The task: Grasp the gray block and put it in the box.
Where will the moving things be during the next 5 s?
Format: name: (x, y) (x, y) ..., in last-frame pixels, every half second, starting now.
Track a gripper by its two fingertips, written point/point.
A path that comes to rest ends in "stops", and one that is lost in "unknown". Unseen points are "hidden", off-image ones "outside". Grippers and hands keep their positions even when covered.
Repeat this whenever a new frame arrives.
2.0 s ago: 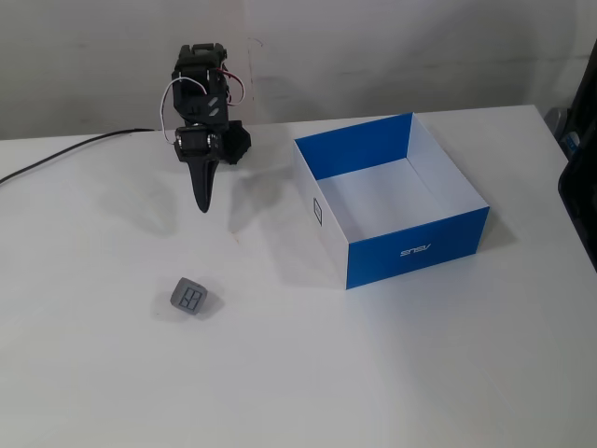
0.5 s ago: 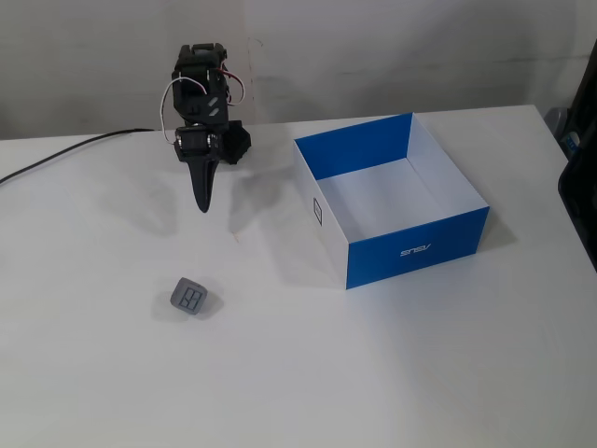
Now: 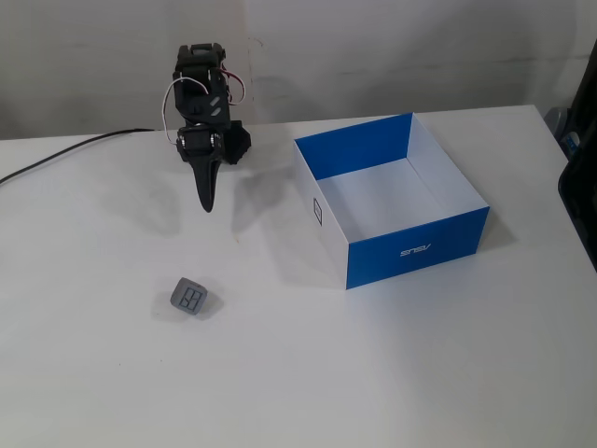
black robot gripper: (207, 212)/(209, 210) (209, 212)/(211, 210) (203, 212)/(205, 210) (177, 209)/(181, 209) (152, 202)/(164, 205) (140, 193)/(167, 198) (145, 206)/(176, 207) (172, 226)/(201, 220) (174, 226)/(207, 218) (152, 225)/(194, 218) (136, 239)/(183, 231)

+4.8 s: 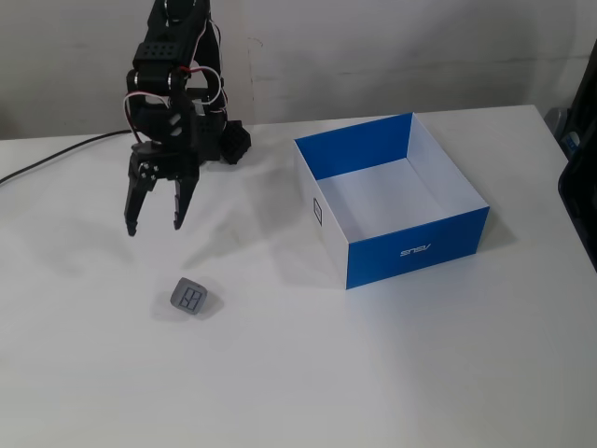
gray block: (188, 296) (188, 296) (188, 296) (188, 296) (188, 296) (188, 296) (188, 296) (188, 296) (187, 298) (193, 311) (199, 319)
black robot gripper: (132, 235)/(177, 229) (143, 245)/(192, 234) (148, 247)/(197, 239) (148, 255)/(197, 247) (128, 259)/(180, 252) (116, 274)/(176, 264) (127, 285)/(194, 270) (139, 291)/(204, 272) (146, 306)/(206, 286) (167, 322)/(209, 301) (178, 328)/(210, 307)

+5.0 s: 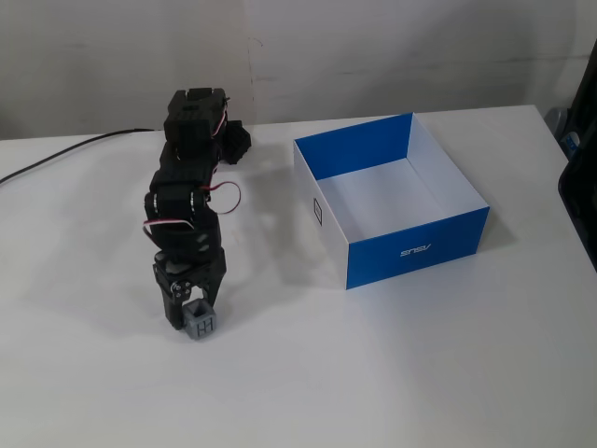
gray block: (199, 319) (210, 286) (231, 247) (256, 208) (296, 168) (331, 137) (348, 148) (362, 174) stops
black robot gripper: (178, 328)/(210, 307) (188, 295)/(218, 275) (211, 260)/(236, 238) (237, 225)/(256, 201) (284, 189)/(290, 165) (323, 160)/(320, 139) (345, 151)/(331, 131) (356, 152)/(332, 133) (322, 154)/(319, 149) (287, 175)/(286, 170) (228, 198)/(230, 195)

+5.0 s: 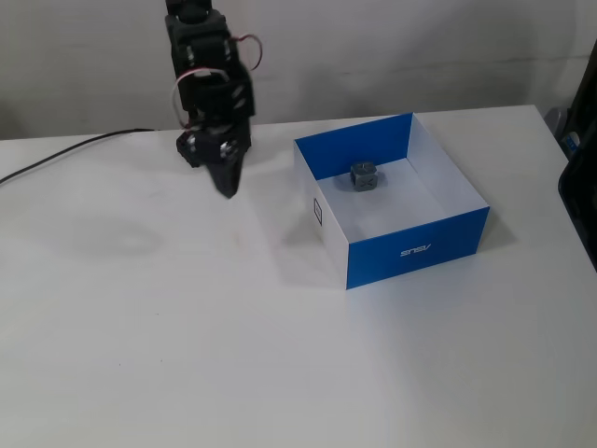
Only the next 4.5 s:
black robot gripper: (228, 198)/(230, 195) (205, 210)/(208, 207) (182, 222)/(187, 219) (199, 223)/(202, 221) (215, 224)/(218, 222) (218, 220)/(220, 218) (213, 214)/(215, 212) stops

